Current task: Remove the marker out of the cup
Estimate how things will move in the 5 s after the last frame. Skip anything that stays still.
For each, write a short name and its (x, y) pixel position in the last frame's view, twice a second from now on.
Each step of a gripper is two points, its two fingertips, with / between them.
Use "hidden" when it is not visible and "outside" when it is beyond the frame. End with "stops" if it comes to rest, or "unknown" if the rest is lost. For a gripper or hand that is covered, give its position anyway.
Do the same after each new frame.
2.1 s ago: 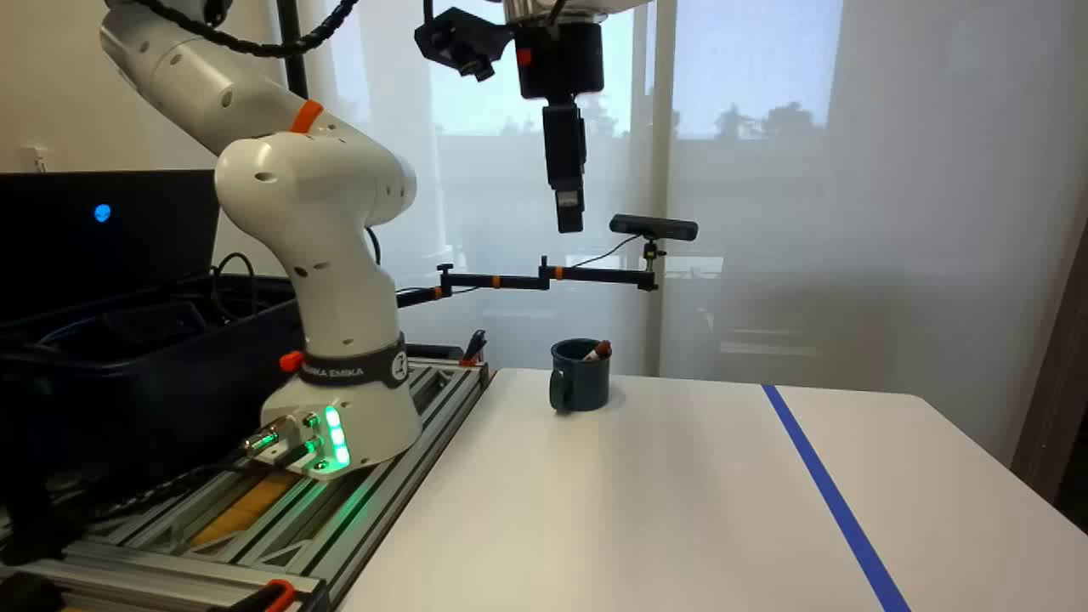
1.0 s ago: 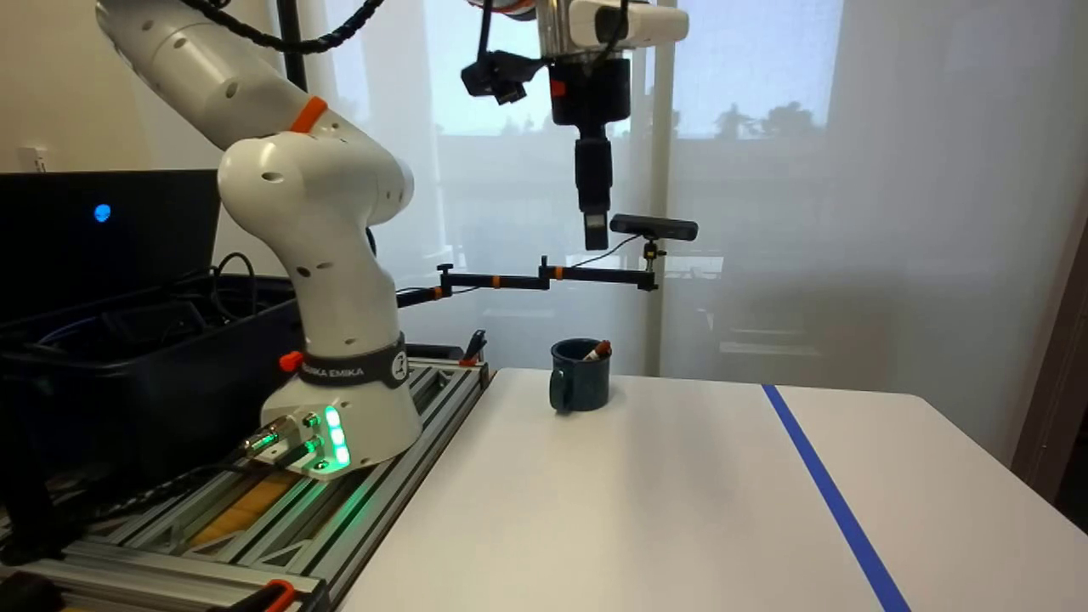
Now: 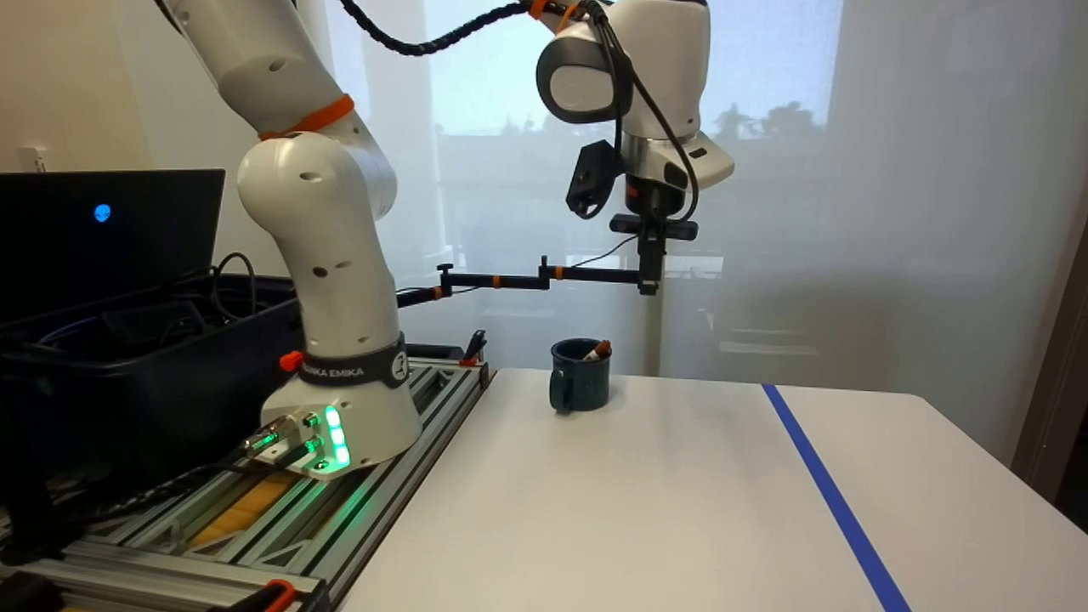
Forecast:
gripper: (647, 294)/(648, 257) (650, 299)/(650, 264) (642, 310)/(641, 277) (635, 318)/(635, 285) (626, 326)/(628, 294) (618, 332)/(624, 302) (600, 342)/(609, 316) (598, 344)/(604, 321) (604, 345)/(607, 324) (605, 348)/(608, 332) (607, 351)/(609, 337)

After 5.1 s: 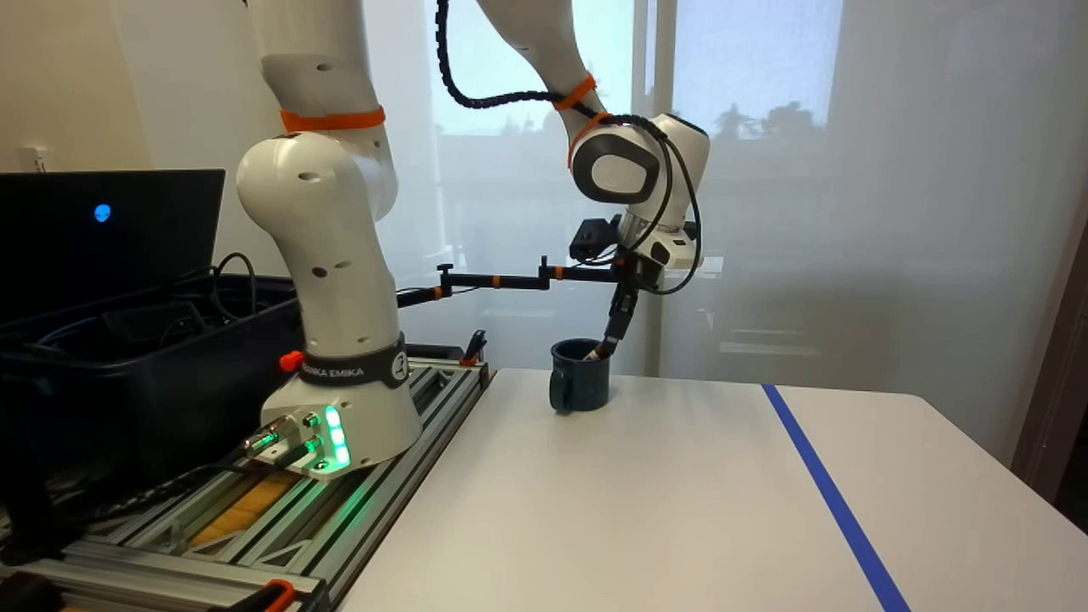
marker with red cap: (588, 362) (588, 362) (588, 363) (588, 364) (588, 364) (603, 345) (618, 326) (643, 323) (654, 338) (649, 363) (640, 389)
gripper: (607, 351)/(609, 337) (603, 356)/(605, 342) (603, 355)/(605, 346) (604, 355)/(605, 345) (605, 352)/(606, 347) (615, 339)/(615, 334) (640, 312)/(641, 306) (665, 305)/(668, 299) (675, 329)/(680, 321) (666, 360)/(673, 352) (649, 393)/(658, 385)

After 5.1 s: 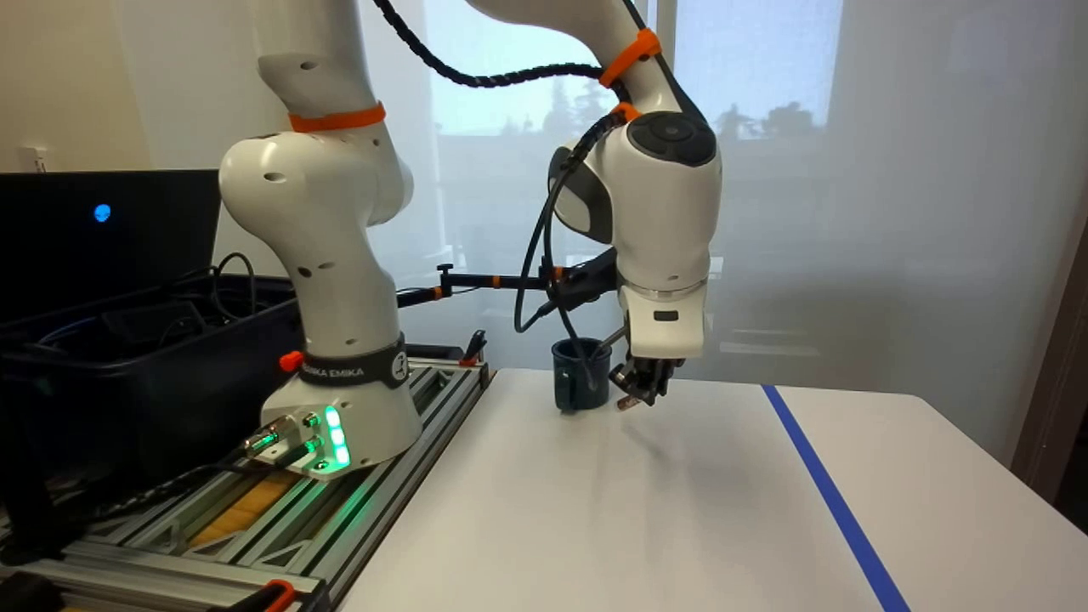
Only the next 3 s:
marker with red cap: (637, 396) (630, 413) (624, 426) (621, 431) (631, 448) (642, 447) (643, 447)
gripper: (645, 400)/(654, 392) (638, 418)/(648, 411) (633, 429)/(643, 421) (632, 435)/(642, 428) (621, 442)/(652, 418) (632, 429)/(671, 391) (654, 400)/(673, 364)

